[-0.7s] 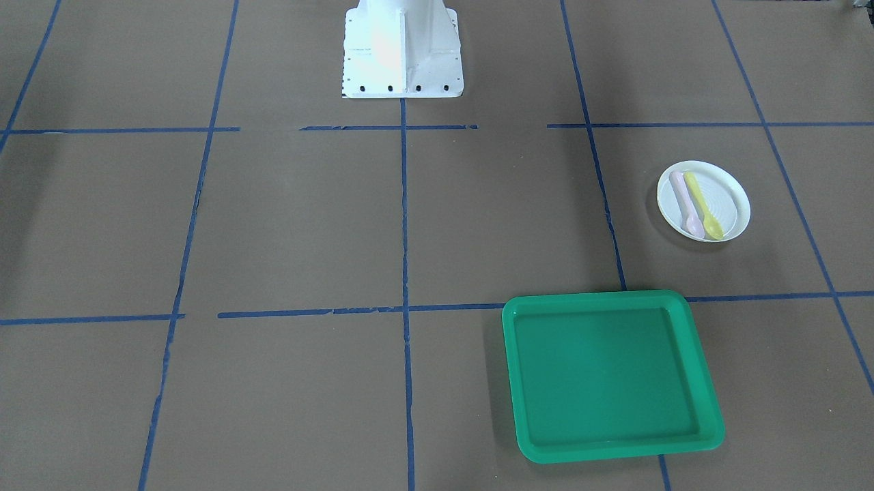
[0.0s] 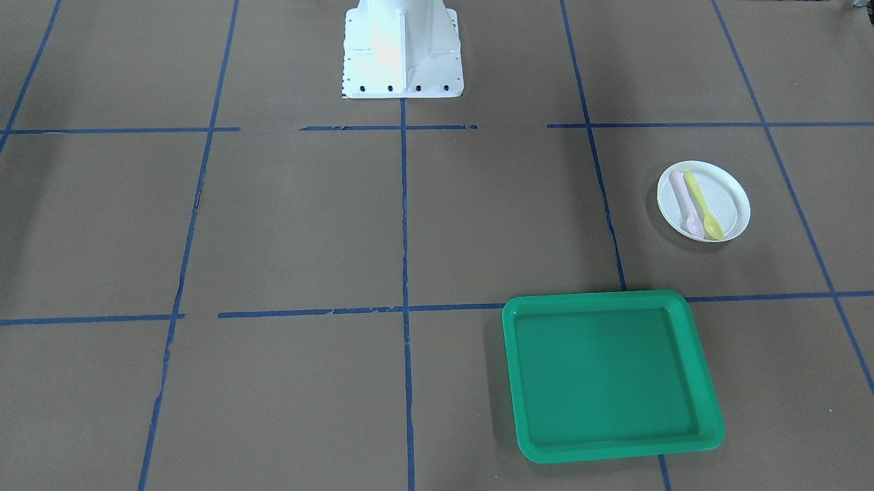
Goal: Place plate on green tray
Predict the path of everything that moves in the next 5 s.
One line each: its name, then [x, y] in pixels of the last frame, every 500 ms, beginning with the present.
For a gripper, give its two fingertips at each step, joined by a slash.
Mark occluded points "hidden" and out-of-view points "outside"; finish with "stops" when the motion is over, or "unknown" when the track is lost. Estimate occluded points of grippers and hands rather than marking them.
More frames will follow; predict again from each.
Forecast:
white plate: [703, 202] [703, 202] [703, 202] [703, 202] [703, 202] [687, 207] [669, 214] [645, 258] [622, 325] [617, 352] [613, 374]
yellow plastic spoon: [705, 207] [705, 207] [705, 207] [705, 207] [705, 207] [688, 213] [671, 220] [647, 265] [625, 332] [619, 359] [615, 381]
pink plastic spoon: [687, 205] [687, 205] [687, 205] [687, 205] [687, 205] [670, 211] [651, 218] [625, 264] [602, 332] [598, 359] [594, 381]
robot's left gripper: outside outside/[852, 140] [808, 192]/[768, 183] [772, 202]/[734, 197] [757, 207]/[729, 204] [733, 204]/[732, 203] [715, 193]/[714, 192] [693, 259]/[692, 259] [675, 346]/[674, 346] [669, 370]/[667, 370] [686, 368]/[650, 367]

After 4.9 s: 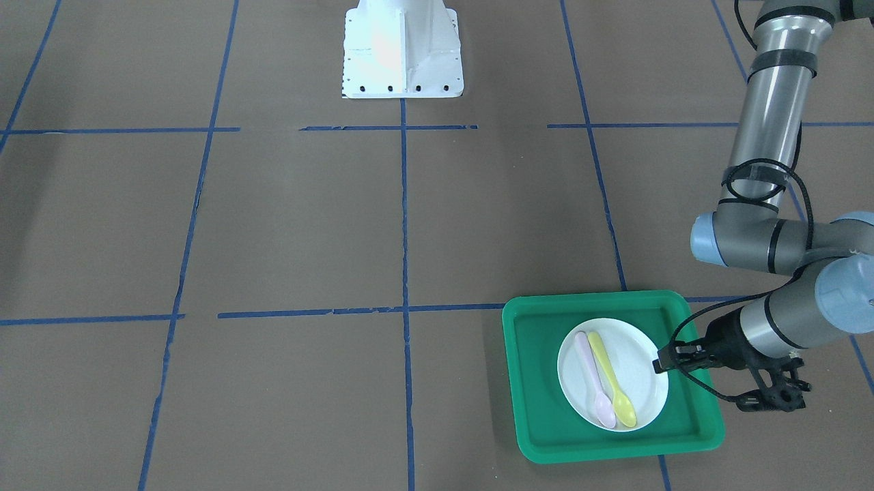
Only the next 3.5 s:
robot's left gripper: [680, 369]/[653, 369] [717, 329]/[670, 331] [809, 231]/[755, 229] outside/[865, 150] outside outside stops

